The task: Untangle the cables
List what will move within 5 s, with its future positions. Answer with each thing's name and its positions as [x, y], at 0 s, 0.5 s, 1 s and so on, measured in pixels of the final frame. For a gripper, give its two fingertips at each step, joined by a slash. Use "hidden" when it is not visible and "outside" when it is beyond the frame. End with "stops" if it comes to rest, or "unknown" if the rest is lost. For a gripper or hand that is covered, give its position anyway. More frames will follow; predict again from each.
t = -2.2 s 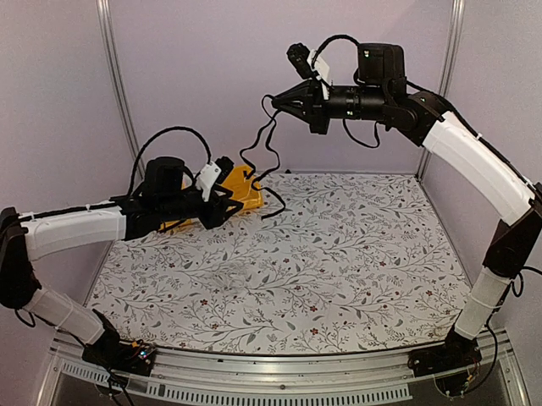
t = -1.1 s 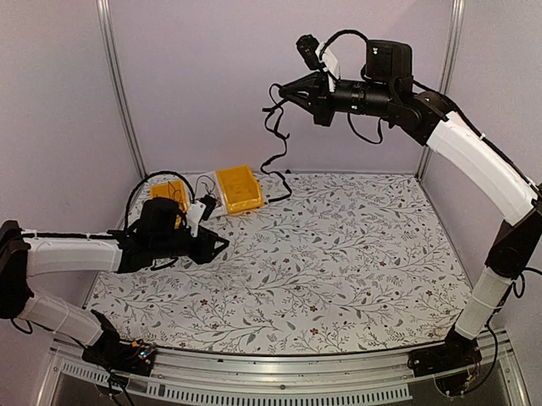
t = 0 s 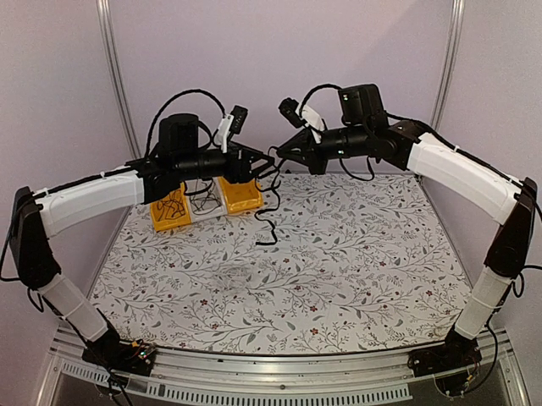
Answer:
flat black cable: [269, 194] [272, 188] [248, 174] [207, 164] [202, 171] [202, 185] [204, 192] stops
robot's left gripper: [263, 156]/[274, 161] [276, 155]/[276, 155] [241, 138]/[241, 138] [202, 130]/[202, 130] [197, 139]/[197, 139] [193, 158]/[193, 158] [200, 182]/[201, 182] [188, 183]/[200, 181] [200, 213]/[213, 213] [198, 227]/[210, 227] [203, 237]/[215, 240]
robot's right gripper: [279, 153]/[279, 152] [278, 156]/[279, 153] [296, 180]/[304, 165] [302, 186]/[310, 171] [303, 191]/[311, 176] [304, 191]/[312, 176] [305, 195]/[313, 180] [301, 208]/[308, 193] [276, 222]/[278, 213] [253, 268]/[253, 257] [253, 253]/[253, 253]

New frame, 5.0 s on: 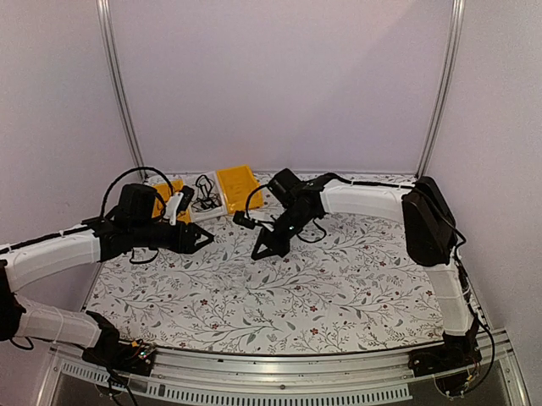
thin white cable: [231, 276] [224, 241] [253, 170] [268, 145] [296, 125] [332, 127] [318, 176] [288, 237] stops
thick white cable: [229, 278] [225, 277] [224, 277] [220, 277] [217, 276] stops
robot's left gripper: [201, 236]/[213, 238] [242, 231]/[249, 235] [246, 255]/[253, 258] [239, 262]/[248, 265] [225, 267]/[238, 273] [219, 267]/[231, 271] [220, 248]/[232, 252] [225, 257]/[236, 262] [222, 261]/[235, 264] stops
robot's right gripper: [254, 258]/[254, 257] [238, 166]/[238, 165] [279, 38]/[280, 37] outside outside outside [394, 194]/[395, 193] [332, 223]/[334, 203] [270, 243]/[269, 228] [245, 256]/[245, 245] [252, 236]/[252, 236]

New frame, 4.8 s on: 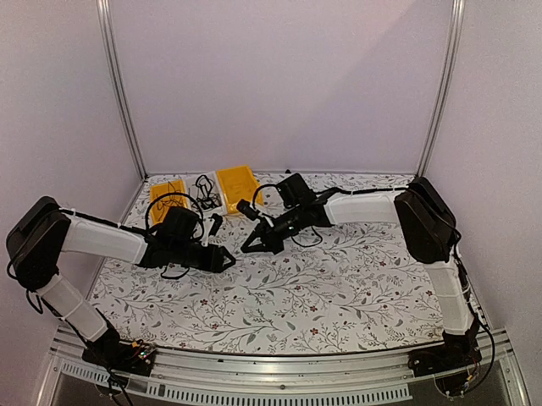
thin white cable: [286, 240] [286, 240] [286, 240] [286, 240] [286, 242] [292, 219] [313, 174] [300, 131] [297, 114] [291, 117] [282, 126]
thick white cable: [216, 276] [216, 276] [216, 276] [216, 276] [216, 276] [218, 276] [229, 273] [249, 266] [256, 265] [257, 266] [268, 254]
robot's left gripper: [222, 260]/[235, 262] [220, 267]/[234, 270] [215, 269]/[231, 272] [197, 249]/[224, 255] [189, 259]/[218, 266] [199, 262]/[226, 275] [210, 281]/[234, 297] [213, 238]/[238, 255] [256, 160]/[276, 170] [279, 145]/[279, 145] [263, 67]/[263, 67]
robot's right gripper: [244, 250]/[244, 249] [275, 156]/[275, 155] [295, 163]/[296, 158] [289, 224]/[293, 212] [292, 256]/[295, 245] [296, 203]/[296, 203] [332, 136]/[332, 136] [321, 50]/[322, 49] [300, 33]/[300, 33] [310, 40]/[310, 39] [333, 162]/[344, 154]

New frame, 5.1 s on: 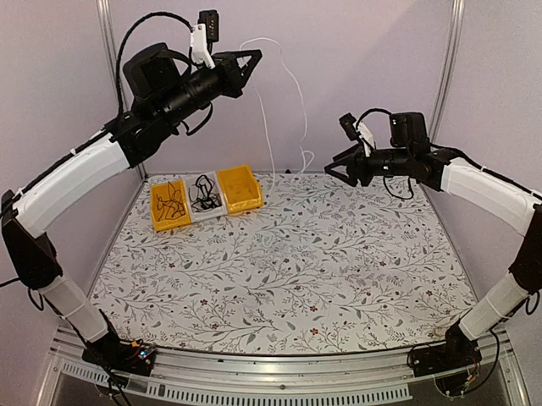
thin white cable: [280, 127] [281, 102] [263, 108] [246, 129] [245, 138] [231, 145] [239, 159] [239, 175] [243, 163] [242, 172] [234, 171]
thick white cable: [269, 252] [278, 259] [274, 264] stops
robot's left gripper: [260, 55]/[260, 55] outside outside [237, 37]/[237, 37] [230, 63]/[230, 63] [220, 76]/[220, 76] [228, 108]/[228, 108] [220, 148]/[220, 148] [234, 110]/[234, 110] [232, 147]/[232, 147] [207, 143]/[207, 143]
robot's right gripper: [325, 169]/[333, 160] [282, 184]/[287, 168] [286, 207]/[291, 193] [313, 228]/[319, 213] [324, 227]/[331, 212] [325, 231]/[332, 215] [327, 236]/[334, 220] [328, 238]/[336, 223] [328, 238]/[336, 223] [329, 240]/[336, 225] [330, 242]/[337, 227]

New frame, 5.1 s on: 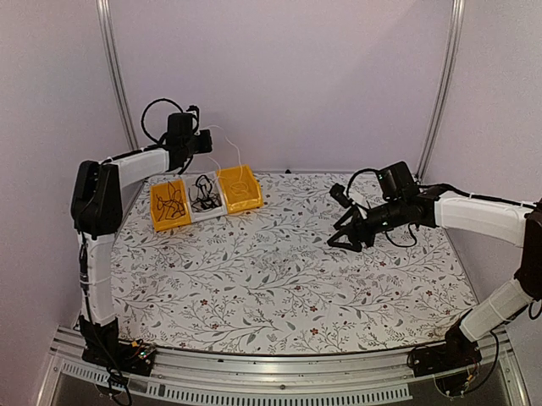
thin white cable: [232, 169] [245, 165] [244, 181] [238, 177] [239, 186] [239, 187] [241, 181] [240, 185] [240, 185] [240, 188] [240, 191]
robot's left gripper: [205, 138]/[205, 138] [236, 121]/[236, 121] [236, 163]/[236, 163] [220, 151]/[220, 151] [216, 166]/[216, 166] [226, 179]/[226, 179] [220, 163]/[220, 163] [212, 171]/[212, 171] [207, 176]/[207, 176] [222, 178]/[222, 178] [240, 185]/[240, 185]
robot's right gripper: [329, 242]/[336, 227] [316, 222]/[324, 208] [320, 232]/[327, 218] [321, 236]/[328, 223] [322, 236]/[329, 222] [322, 240]/[330, 227] [322, 240]/[330, 226] [322, 240]/[330, 227] [323, 244]/[330, 231] [325, 251]/[333, 238] [326, 252]/[334, 239]

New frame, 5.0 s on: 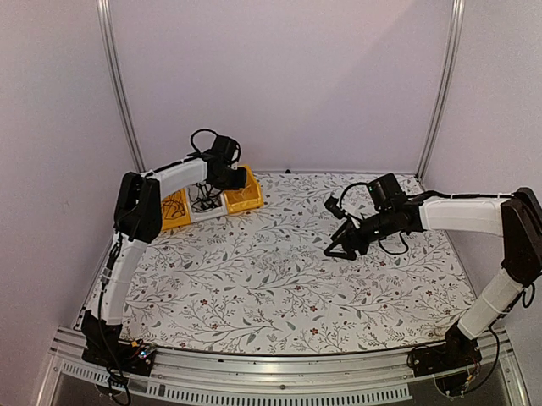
thick white cable: [274, 264] [274, 264] [274, 264] [274, 264] [274, 264] [274, 260] [274, 223] [274, 164] [289, 145] [307, 124] [300, 142]
robot's left gripper: [240, 185]/[240, 185] [234, 186]/[245, 184] [215, 168]/[232, 167] [217, 192]/[235, 194] [224, 204]/[240, 205] [230, 206]/[246, 208] [264, 211]/[277, 216] [283, 232]/[290, 234] [266, 234]/[274, 237] [250, 266]/[258, 268] [243, 205]/[256, 211]
robot's right gripper: [326, 252]/[334, 239] [325, 248]/[333, 234] [298, 230]/[306, 219] [290, 251]/[297, 244] [288, 252]/[295, 247] [289, 250]/[290, 250] [281, 184]/[281, 183] [282, 103]/[282, 102] [304, 68]/[304, 67] outside [312, 63]/[313, 63]

